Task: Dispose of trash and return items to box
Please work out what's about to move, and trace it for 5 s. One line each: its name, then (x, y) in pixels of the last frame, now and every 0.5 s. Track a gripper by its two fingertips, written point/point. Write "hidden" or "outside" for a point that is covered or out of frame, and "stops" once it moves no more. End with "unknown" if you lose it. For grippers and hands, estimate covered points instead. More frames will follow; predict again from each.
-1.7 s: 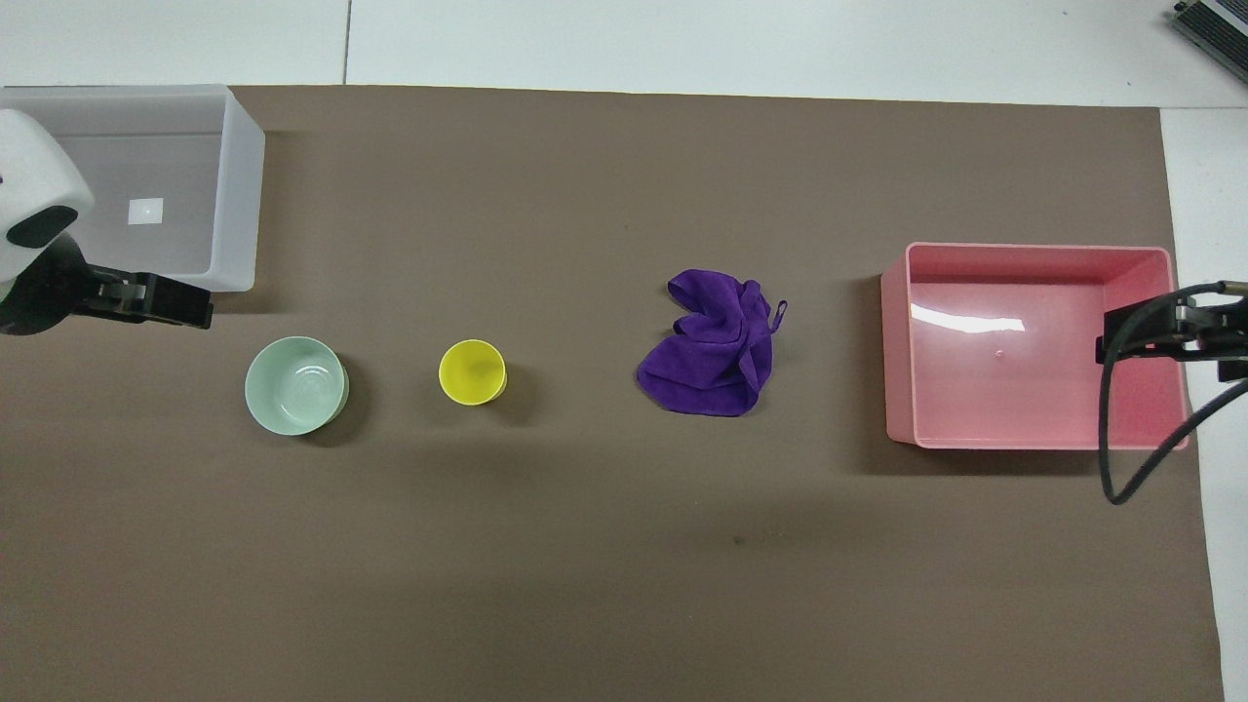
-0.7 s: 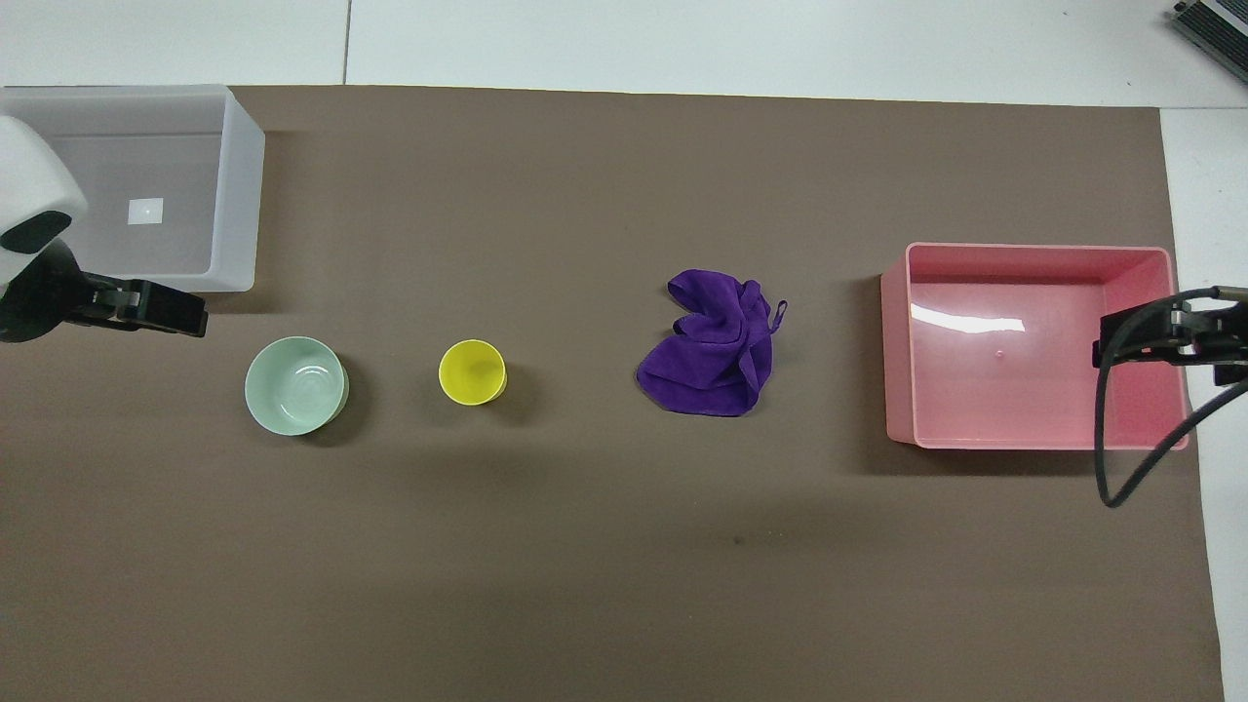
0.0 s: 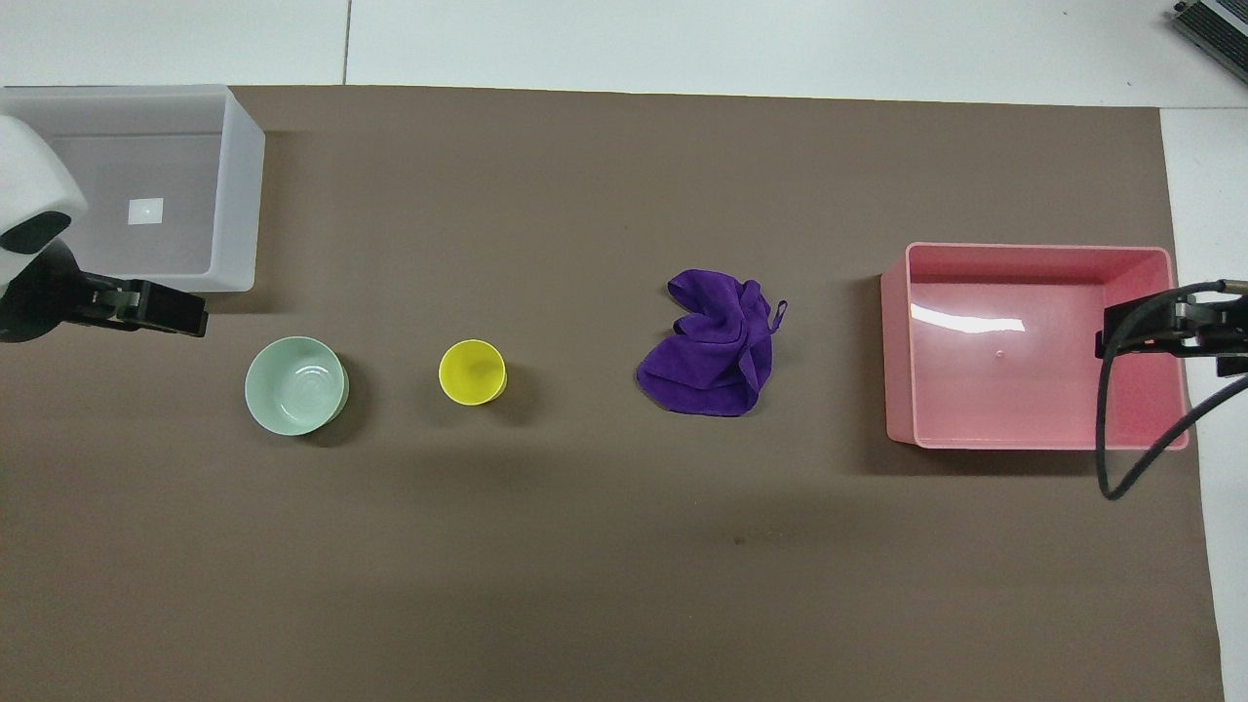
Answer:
pale green bowl: (296, 386) (296, 386) (296, 386) (296, 386) (296, 386) (296, 386) (297, 386) (266, 351) (205, 281) (134, 193) (75, 162)
robot's left gripper: (195, 324)/(89, 314) (189, 316)/(83, 307) (193, 313)/(89, 304) (213, 324)/(121, 319) (256, 345)/(179, 346) (278, 371)/(210, 373) (280, 395)/(246, 397) (250, 368)/(248, 368) (159, 287)/(156, 287) (90, 201)/(88, 201) (15, 171)/(12, 171)
robot's right gripper: (1219, 363)/(1104, 346) (1218, 360)/(1104, 346) (1214, 361)/(1100, 348) (1205, 361)/(1092, 348) (1180, 359)/(1071, 347) (1012, 316)/(920, 307) (841, 299)/(764, 296) (764, 306)/(693, 309) (759, 313)/(692, 323) (752, 320)/(696, 328) (729, 329)/(722, 329)

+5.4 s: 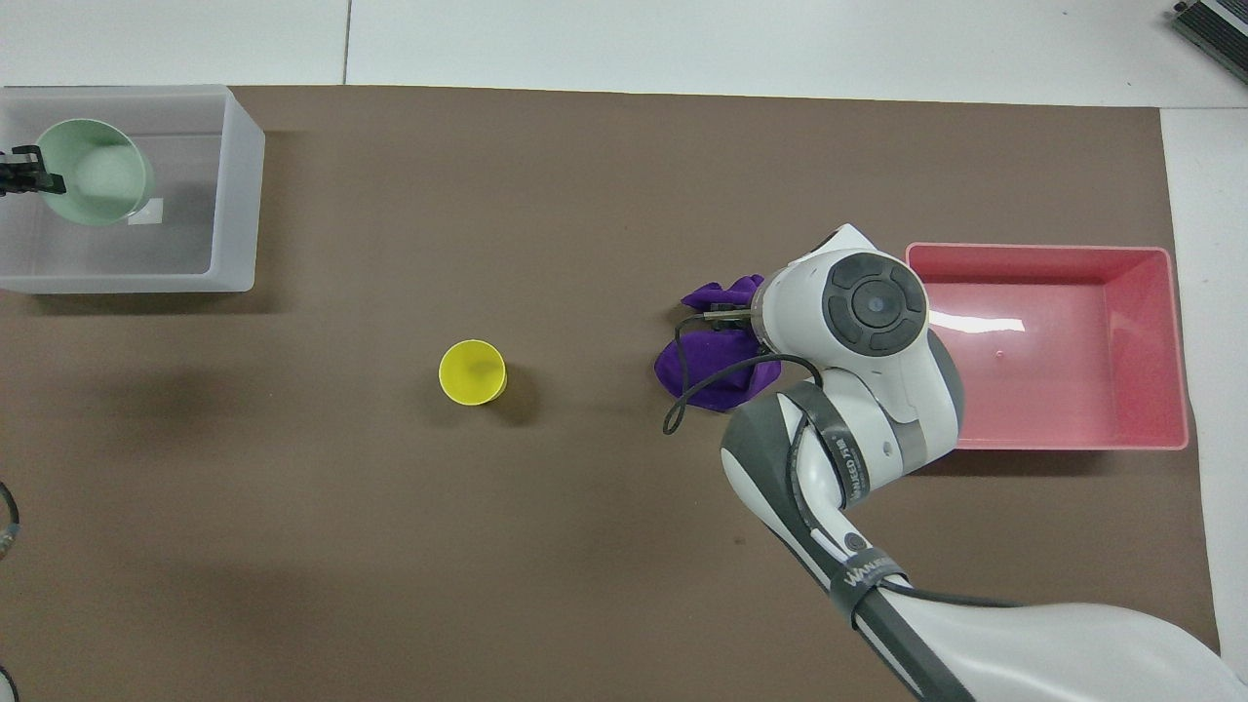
pale green bowl: (96, 172) (124, 195) (139, 206) (139, 210) (137, 214) hidden (137, 215) stops
yellow cup: (472, 372) (472, 372) (472, 372) (472, 372) (472, 372) (472, 372) (472, 372) (472, 372) (472, 372) (473, 371) (448, 348)
purple cloth: (721, 349) (783, 356) (845, 365) (950, 374) (1067, 383) (1122, 395) (1080, 388) (1037, 384) (1015, 384) stops
robot's left gripper: (52, 183)/(51, 184) (83, 205)/(81, 205) (97, 220)/(91, 221) (100, 193)/(35, 199) (150, 178)/(63, 171) (296, 267)/(210, 257) (424, 339)/(345, 325) (459, 366)/(386, 354) (473, 373)/(403, 360) (470, 375)/(440, 371) (450, 362)/(448, 362)
robot's right gripper: (754, 319)/(748, 319) (811, 329)/(804, 329) (879, 340)/(871, 339) (1003, 347)/(995, 346) (1124, 347)/(1116, 347) (1200, 368)/(1193, 368) (1127, 364)/(1120, 364) (1064, 366)/(1058, 366) (1041, 379)/(1034, 379) (1067, 370)/(1009, 371) (1057, 338)/(976, 330)

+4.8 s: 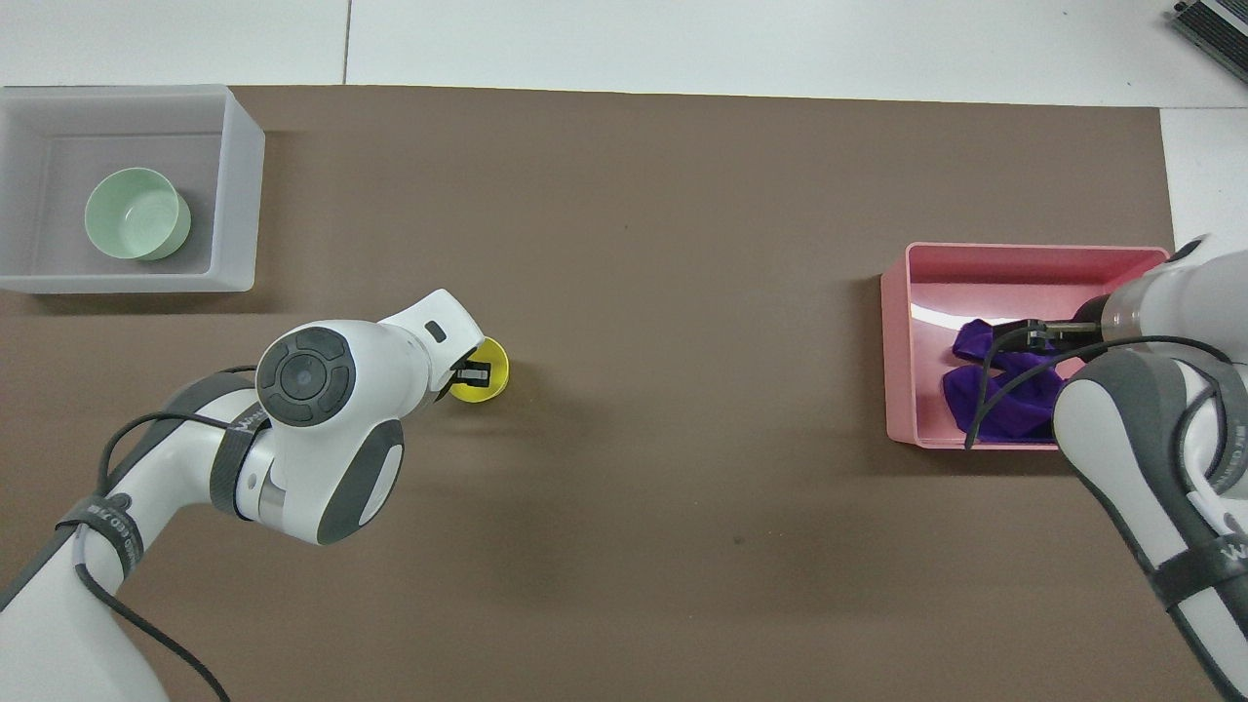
yellow cup: (476, 369) (404, 315) (315, 267) (203, 224) (100, 196) (71, 189) (103, 194) (107, 190) (120, 200) stops
robot's left gripper: (458, 367)/(455, 367) (409, 332)/(406, 332) (287, 258)/(284, 258) (188, 225)/(184, 225) (44, 197)/(42, 198) (53, 207)/(50, 208) (76, 201)/(73, 202) (82, 200)/(80, 201) (91, 211)/(89, 212) (102, 201)/(60, 217) (94, 152)/(11, 161)
robot's right gripper: (1075, 347)/(997, 343) (1047, 331)/(961, 319) (1149, 329)/(1043, 312) (1210, 357)/(1097, 335) (1201, 365)/(1088, 353) (1198, 364)/(1087, 351) (1185, 362)/(1075, 351) (1186, 357)/(1076, 346) stops

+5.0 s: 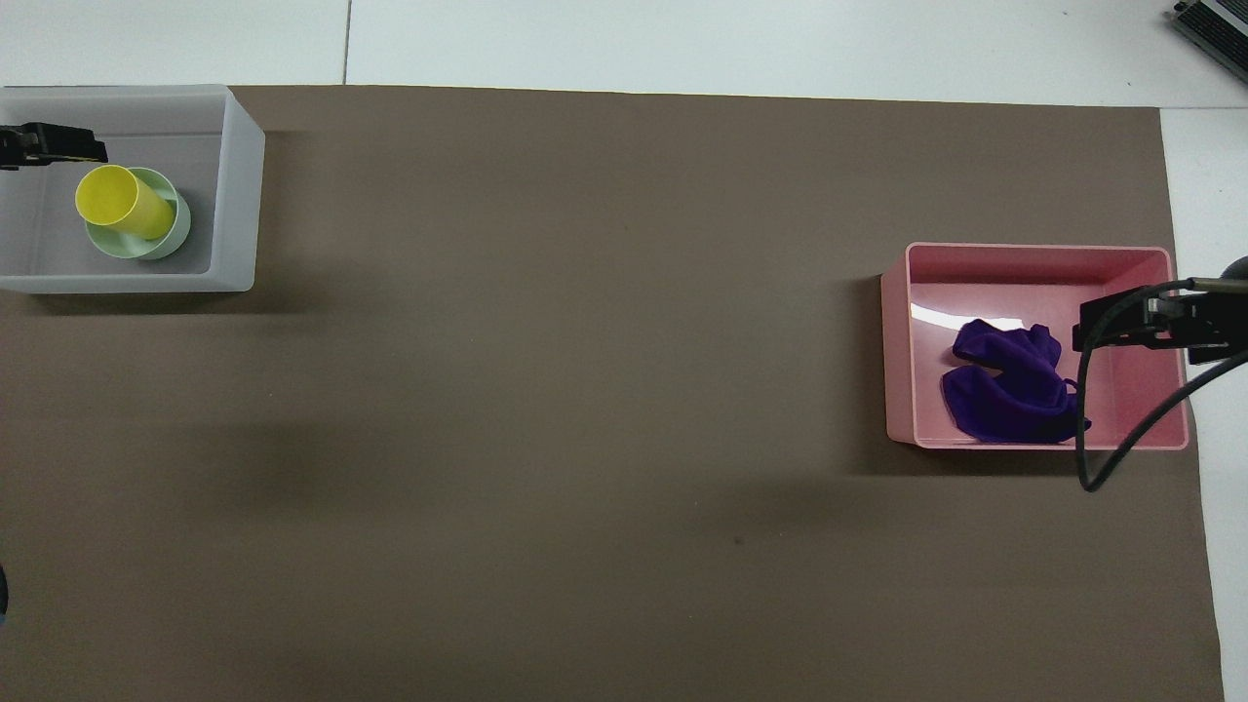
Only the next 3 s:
robot's left gripper: (99, 149)/(14, 156) (212, 205)/(121, 192) (232, 273)/(133, 249) (204, 303)/(101, 278) (198, 319)/(95, 295) (183, 313)/(77, 289) (173, 305)/(66, 282)

